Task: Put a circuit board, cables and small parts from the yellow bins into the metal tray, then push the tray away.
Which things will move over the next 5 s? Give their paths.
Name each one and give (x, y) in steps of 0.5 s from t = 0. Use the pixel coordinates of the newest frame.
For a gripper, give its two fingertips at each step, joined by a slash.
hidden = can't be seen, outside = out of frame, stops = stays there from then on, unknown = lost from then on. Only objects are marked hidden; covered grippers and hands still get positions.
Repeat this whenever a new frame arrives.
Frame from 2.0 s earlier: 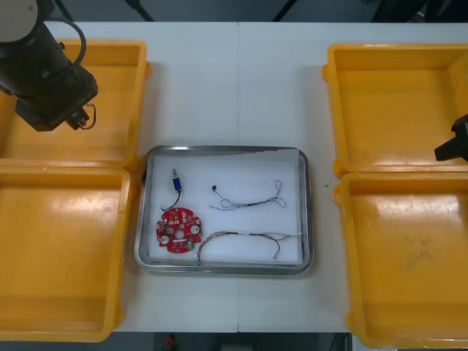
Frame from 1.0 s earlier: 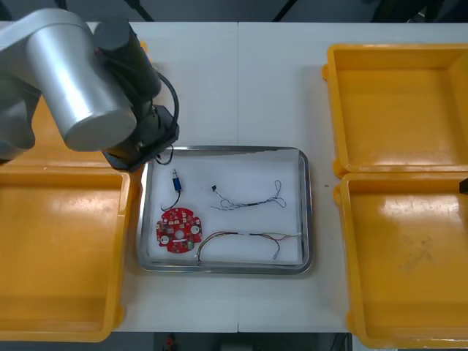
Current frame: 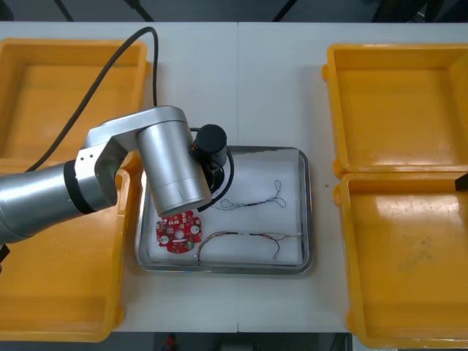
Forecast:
robot's left gripper: (201, 188)/(195, 191) (202, 191)/(196, 194) (204, 187)/(193, 193) (212, 178)/(192, 189) (178, 143)/(155, 161) (105, 137)/(75, 146) (64, 161)/(35, 162) (29, 181)/outside (17, 210)/outside (15, 206)/outside (14, 206)/outside
robot's right gripper: (456, 188)/outside (453, 187)/outside (452, 187)/outside (450, 185)/outside (443, 183)/outside (394, 204)/(420, 198) (345, 217)/(366, 203) (288, 243)/(302, 220) (245, 258)/(250, 232) (232, 276)/(231, 250) (228, 280)/(228, 254)

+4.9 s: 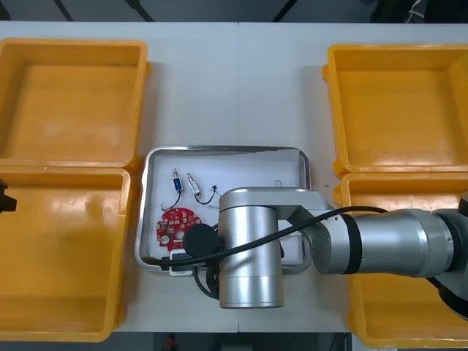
silver audio plug with short black cable: (200, 190) (199, 187) (198, 184) (203, 164) (218, 129) (220, 99) (219, 73) (218, 64) (216, 59) (215, 55) hidden
metal tray: (224, 210) (224, 207) (223, 203) (227, 182) (240, 146) (242, 114) (240, 88) (238, 78) (236, 73) (234, 69) (234, 69)
red circuit board: (179, 230) (178, 227) (178, 224) (183, 203) (197, 164) (201, 131) (199, 103) (198, 93) (196, 89) (195, 85) (195, 85)
blue audio plug with short black cable: (175, 189) (174, 186) (173, 183) (179, 164) (194, 129) (197, 99) (197, 72) (196, 63) (194, 58) (193, 54) (193, 54)
thin blue wire bundle: (249, 200) (248, 196) (247, 193) (252, 174) (265, 139) (265, 108) (262, 84) (260, 75) (257, 69) (255, 65) hidden
multicoloured wire harness: (246, 242) (246, 239) (245, 235) hidden (262, 170) (259, 142) hidden hidden hidden hidden hidden
robot's right gripper: (228, 280)/(228, 254) (230, 284)/(230, 258) (228, 269)/(228, 260) (232, 246)/(233, 238) (245, 203)/(245, 196) (251, 163)/(251, 157) (241, 135)/(242, 129) (235, 120)/(236, 115) (234, 114)/(235, 107) (240, 119)/(243, 97) (248, 113)/(255, 89)

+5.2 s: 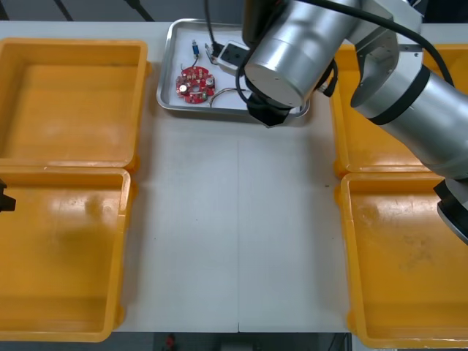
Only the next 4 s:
robot's right gripper: (263, 113)/(276, 90) (332, 122)/(355, 108) (406, 138)/(435, 136) (459, 172)/outside (458, 182)/outside (460, 212)/outside stops

